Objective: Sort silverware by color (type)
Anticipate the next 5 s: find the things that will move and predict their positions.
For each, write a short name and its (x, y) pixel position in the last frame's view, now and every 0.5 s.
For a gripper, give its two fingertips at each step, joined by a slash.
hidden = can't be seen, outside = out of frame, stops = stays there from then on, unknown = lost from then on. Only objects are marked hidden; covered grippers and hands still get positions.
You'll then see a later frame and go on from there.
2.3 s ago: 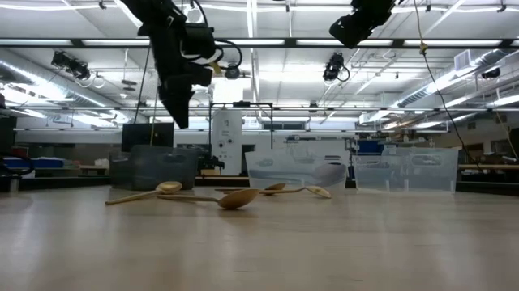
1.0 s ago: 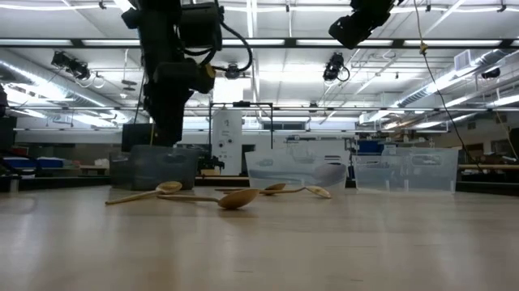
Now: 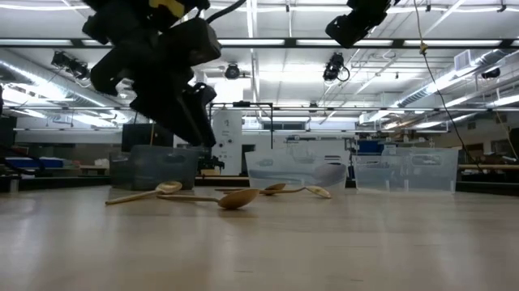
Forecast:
gold spoon: (148, 193) (148, 193) (148, 193) (148, 193) (136, 193) (132, 193) (139, 186) (174, 151) (204, 119) (230, 98) (263, 64)
robot's left gripper: (212, 144)/(200, 144) (186, 175)/(174, 177) (160, 188)/(159, 190) (152, 188)/(155, 191) (143, 189)/(147, 192) (131, 204)/(133, 207) (141, 196)/(141, 196) (185, 149)/(185, 149) (205, 120)/(205, 120) (227, 97)/(227, 97) (257, 63)/(257, 63)
robot's right gripper: (346, 45)/(353, 39) (346, 46)/(353, 39) (346, 46)/(353, 40) (346, 46)/(353, 40) (345, 46)/(353, 40) (345, 46)/(352, 40) (345, 47)/(352, 41) (330, 58)/(337, 53) (275, 60)/(279, 60) (264, 57)/(270, 64) (259, 57)/(265, 66)

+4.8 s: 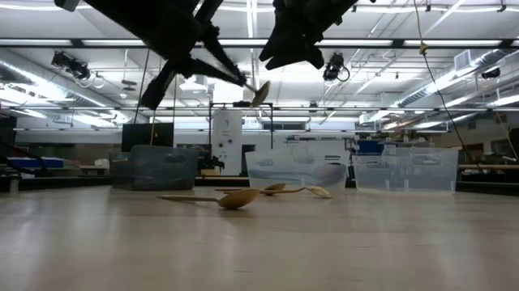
gold spoon: (245, 86) (268, 64) (278, 49) (283, 42) (289, 58) (309, 82) (334, 103) (349, 113) (364, 124) (380, 133) (392, 137)
robot's left gripper: (243, 83)/(243, 83) (266, 57)/(266, 57) (273, 49)/(273, 49) (277, 39)/(276, 39) (276, 40)/(276, 40) (275, 39)/(275, 42) (265, 63)/(265, 64) (243, 30)/(243, 30) (233, 44)/(233, 44) (233, 44)/(233, 44) (229, 52)/(228, 52)
robot's right gripper: (261, 57)/(266, 66) (251, 45)/(258, 57) (250, 43)/(259, 56) (252, 45)/(257, 52) (254, 48)/(254, 49) (271, 72)/(272, 73) (307, 105)/(308, 105) (319, 113)/(320, 113) (332, 121)/(333, 121) (356, 147)/(357, 146) (365, 153)/(366, 152)

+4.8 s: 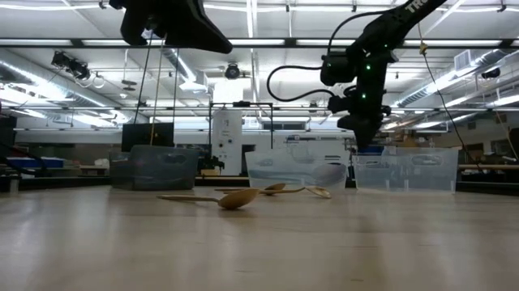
gold spoon: (389, 135) (399, 142) (405, 144) (405, 145) (407, 159) (410, 175) (411, 183) stops
robot's left gripper: (230, 49)/(230, 49) (226, 56)/(226, 56) stops
robot's right gripper: (361, 152)/(362, 151) (375, 155)/(376, 154) (376, 156)/(377, 156) (380, 158)/(381, 157) (387, 175)/(388, 174) (387, 185)/(388, 184) (387, 187)/(390, 186) (381, 170)/(384, 169) (350, 143)/(353, 143) (308, 123)/(312, 124) (294, 109)/(299, 113)

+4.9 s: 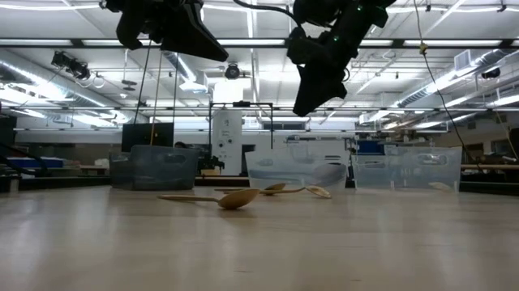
gold spoon: (285, 192) (285, 192) (285, 192) (285, 192) (287, 192) (289, 192) (298, 174) (305, 124) (330, 109) (350, 124) (376, 127)
robot's right gripper: (295, 112)/(299, 115) (286, 109)/(293, 116) (286, 156)/(292, 158) (291, 185)/(295, 184) (297, 194)/(299, 194) (299, 195)/(299, 195) (310, 175)/(310, 175) (317, 127)/(317, 127) (339, 110)/(339, 110) (359, 125)/(359, 125) (383, 124)/(383, 123)

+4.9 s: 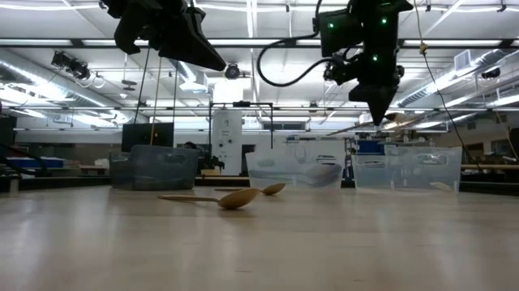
gold spoon: (371, 124) (396, 138) (405, 157) (403, 163) (399, 172) (394, 181) (392, 187) stops
robot's right gripper: (377, 124)/(377, 123) (404, 135)/(404, 135) (414, 159)/(414, 159) (409, 167)/(410, 166) (410, 172)/(411, 170) (408, 173)/(410, 170) (399, 166)/(401, 164) (355, 135)/(357, 133) (314, 118)/(317, 119) (289, 103)/(292, 104) (277, 92)/(281, 94)

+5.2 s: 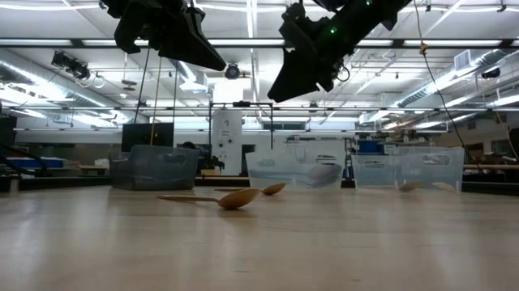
robot's left gripper: (223, 67)/(223, 67) (224, 67)/(223, 67) (226, 64)/(225, 64) (225, 64)/(225, 64) (226, 63)/(225, 63) (225, 63)/(225, 64) (183, 101)/(182, 101) (171, 98)/(170, 98) (130, 66)/(129, 66) (94, 41)/(92, 40) (102, 27)/(100, 26)
robot's right gripper: (270, 96)/(276, 100) (260, 95)/(267, 99) (244, 145)/(252, 147) (243, 175)/(252, 174) (248, 168)/(255, 165) (237, 159)/(243, 157) (233, 181)/(239, 178) (242, 181)/(247, 177) (228, 163)/(235, 162) (222, 157)/(231, 157) (232, 179)/(240, 176)

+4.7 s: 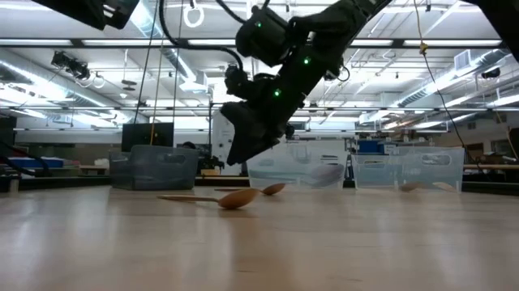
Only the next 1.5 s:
robot's right gripper: (229, 161)/(237, 160) (237, 184)/(244, 181) (250, 177)/(256, 174) (220, 153)/(228, 151)

